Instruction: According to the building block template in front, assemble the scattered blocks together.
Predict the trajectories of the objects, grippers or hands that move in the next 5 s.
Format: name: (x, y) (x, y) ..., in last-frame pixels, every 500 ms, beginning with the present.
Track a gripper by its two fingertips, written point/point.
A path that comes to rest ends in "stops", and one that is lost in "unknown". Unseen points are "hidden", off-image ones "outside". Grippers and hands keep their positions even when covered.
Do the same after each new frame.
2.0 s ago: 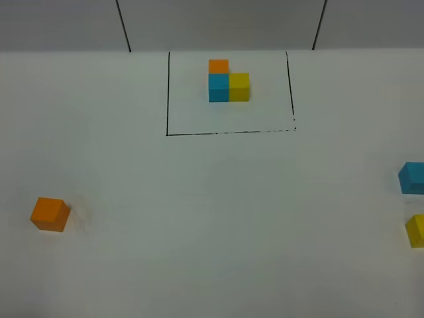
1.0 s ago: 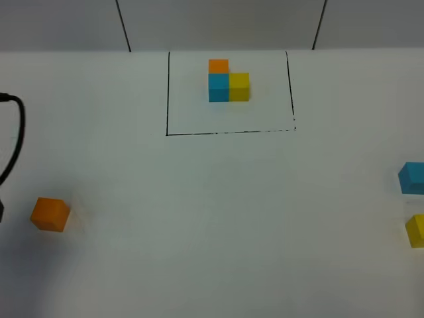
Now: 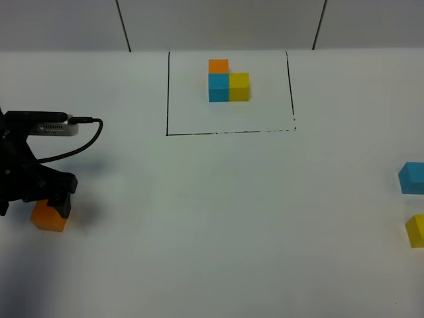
orange cube: (50, 214) (50, 214) (49, 214) (77, 193) (138, 144) (195, 127) (213, 140) (213, 144) (214, 147) stops
left gripper: (2, 215)/(65, 217) (14, 224)/(73, 227) (30, 226)/(60, 227) (64, 208)/(83, 201) (140, 166)/(136, 140) (192, 147)/(196, 122) (207, 161)/(213, 136) (207, 164)/(214, 139) (209, 166)/(215, 141) (210, 169)/(215, 144) (215, 159)/(215, 138)

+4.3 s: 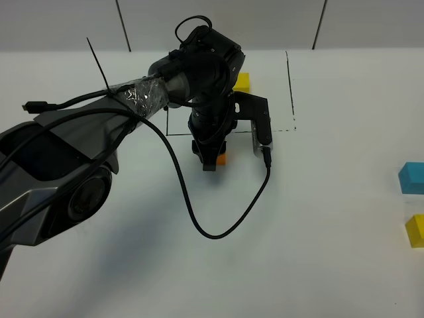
left gripper: (209, 170)/(215, 144) (210, 167)/(216, 143) (221, 147)/(214, 131) (212, 114)/(193, 104) (126, 104)/(101, 97) (41, 138)/(15, 140) outside outside outside outside outside

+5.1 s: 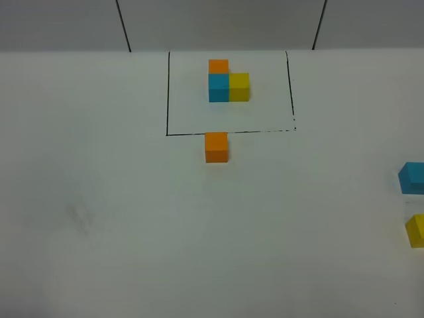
right gripper: outside outside outside outside outside outside outside outside (406, 180)/(423, 174) (404, 184)/(423, 178) (402, 188)/(423, 181)

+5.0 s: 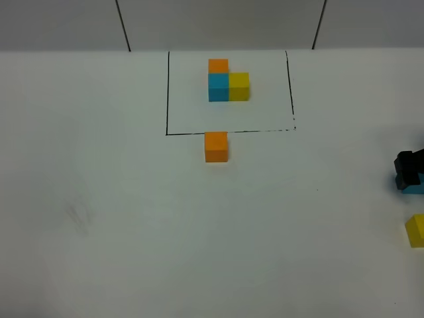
blue cube: (414, 178) (415, 178) (411, 165) (322, 174) (247, 181) (224, 176) (219, 175) (217, 174) (218, 170) (219, 166) (219, 166)
right gripper: (401, 188)/(423, 182) (406, 190)/(423, 185) (401, 178)/(423, 174) (309, 186)/(336, 186) (232, 194)/(260, 193) (209, 189)/(238, 185) (205, 187)/(233, 185) (203, 186)/(231, 184) (204, 182)/(232, 180) (206, 179)/(233, 177) (206, 179)/(233, 177)

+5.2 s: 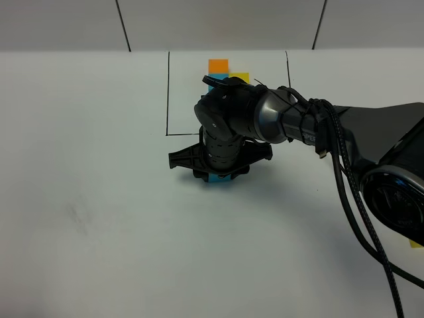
right gripper: (206, 179)/(233, 177) (204, 177)/(232, 176) (188, 174)/(242, 172) (202, 138)/(268, 130) (304, 160)/(376, 153) (405, 192)/(423, 187) (419, 201)/(423, 196) (414, 231)/(423, 225) (403, 235)/(423, 229) (405, 238)/(423, 232) (407, 245)/(423, 238)

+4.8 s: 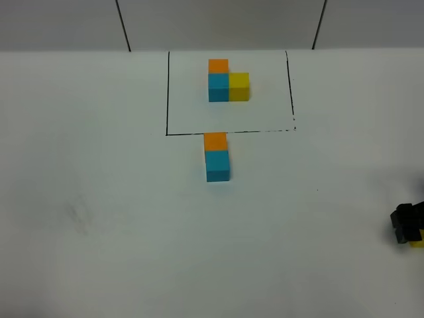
yellow cube: (421, 231) (419, 231) (354, 193) (296, 163) (266, 162) (255, 160) (250, 165) (246, 165) (244, 164) (241, 165) (237, 165)
right gripper: (402, 242)/(423, 236) (411, 246)/(421, 238) (361, 214)/(358, 196) (314, 188)/(300, 163) (285, 185)/(270, 160) (272, 185)/(259, 160) (267, 190)/(253, 165) (264, 191)/(250, 166) (261, 191)/(248, 165) (258, 192)/(245, 166) (255, 193)/(242, 167)

